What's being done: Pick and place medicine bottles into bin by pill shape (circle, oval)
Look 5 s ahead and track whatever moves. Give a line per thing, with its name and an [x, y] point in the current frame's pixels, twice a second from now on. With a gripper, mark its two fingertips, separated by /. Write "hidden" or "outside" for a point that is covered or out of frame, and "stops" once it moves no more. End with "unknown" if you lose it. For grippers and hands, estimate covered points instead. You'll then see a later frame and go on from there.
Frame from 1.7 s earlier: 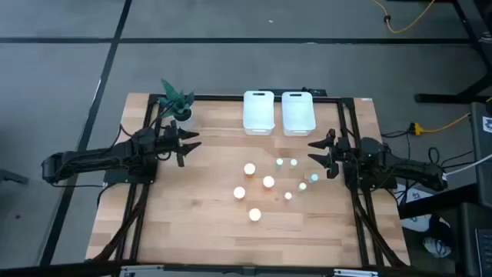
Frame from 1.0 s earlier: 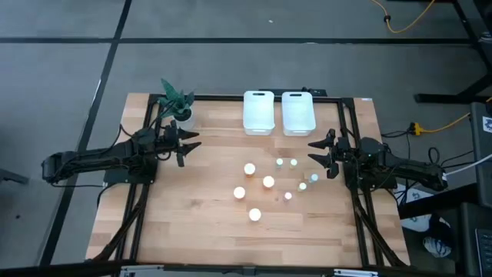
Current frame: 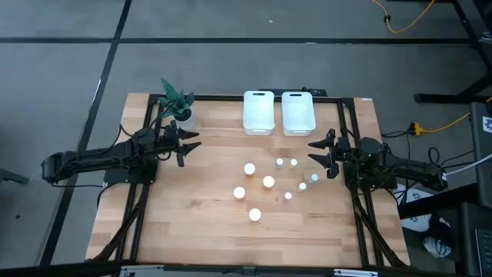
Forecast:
robot's left gripper: [199, 134]/[201, 142] [199, 134]/[201, 142] [199, 135]/[201, 142] [199, 132]/[201, 140] [196, 128]/[200, 135] [196, 128]/[200, 135] [196, 128]/[199, 134] [197, 133]/[200, 139] [200, 141]/[201, 148] [199, 145]/[201, 152] [196, 147]/[199, 153]

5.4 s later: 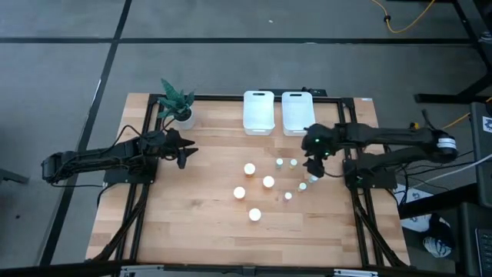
robot's right gripper: [304, 166]/[306, 157] [301, 169]/[302, 161] [293, 167]/[294, 159] [293, 167]/[293, 159] [292, 165]/[293, 160] [290, 118]/[292, 112] [298, 106]/[301, 102] [294, 105]/[297, 102] stops

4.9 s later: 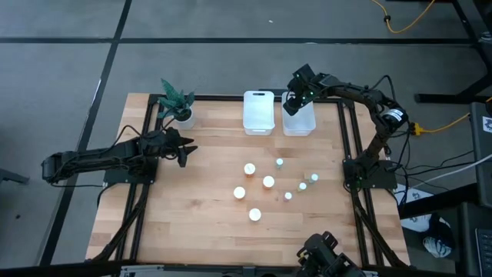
robot's right gripper: [290, 105]/[295, 101] [290, 107]/[294, 103] [291, 134]/[292, 129] [300, 148]/[302, 143] [298, 149]/[301, 140] [294, 161]/[298, 150] [293, 169]/[294, 159] [284, 169]/[285, 160] [279, 168]/[280, 158] [278, 167]/[279, 158] [277, 163]/[278, 158]

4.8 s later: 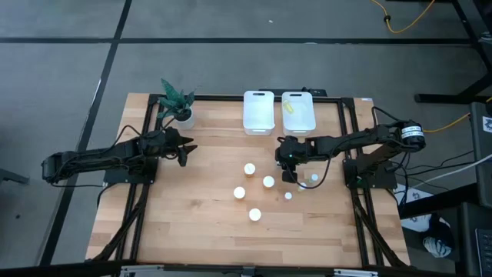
small green bottle with white cap: [279, 163] hidden [294, 116] hidden hidden hidden [300, 105] stops
robot's right gripper: [278, 164]/[279, 159] [282, 145]/[284, 139] [298, 115]/[301, 111] [298, 105]/[302, 102] [296, 106]/[300, 104] [297, 104]/[304, 100] [291, 107]/[298, 102] [299, 145]/[302, 137] [319, 166]/[323, 158] [328, 181]/[333, 174] [325, 187]/[329, 180]

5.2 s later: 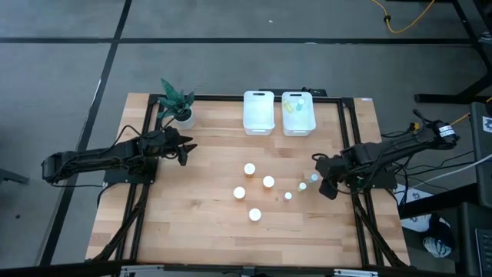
small teal bottle with pale blue cap: [313, 178] [313, 178] [313, 178] [312, 178] [312, 177] [312, 176] [303, 141] [305, 115] [302, 108] hidden hidden
robot's right gripper: [322, 188]/[325, 181] [318, 186]/[322, 179] [315, 183]/[318, 176] [314, 184]/[316, 176] [312, 182]/[314, 174] [312, 179]/[314, 174] [301, 145]/[305, 140] [308, 115]/[313, 111] [303, 111]/[308, 107] [299, 113]/[303, 110] [298, 114]/[304, 110]

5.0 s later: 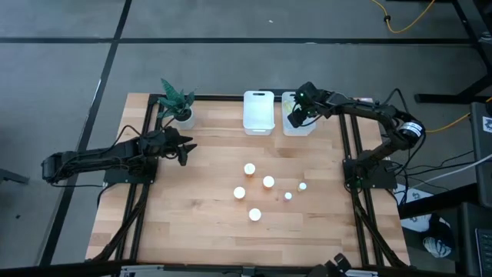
robot's right gripper: [298, 114]/[304, 110] [292, 107]/[299, 101] [310, 150]/[315, 144] [315, 183]/[319, 176] [309, 196]/[312, 189] [307, 192]/[309, 184] [302, 192]/[304, 183] [301, 192]/[302, 184] [300, 192]/[301, 184] [298, 184]/[299, 180] [302, 122]/[306, 118]

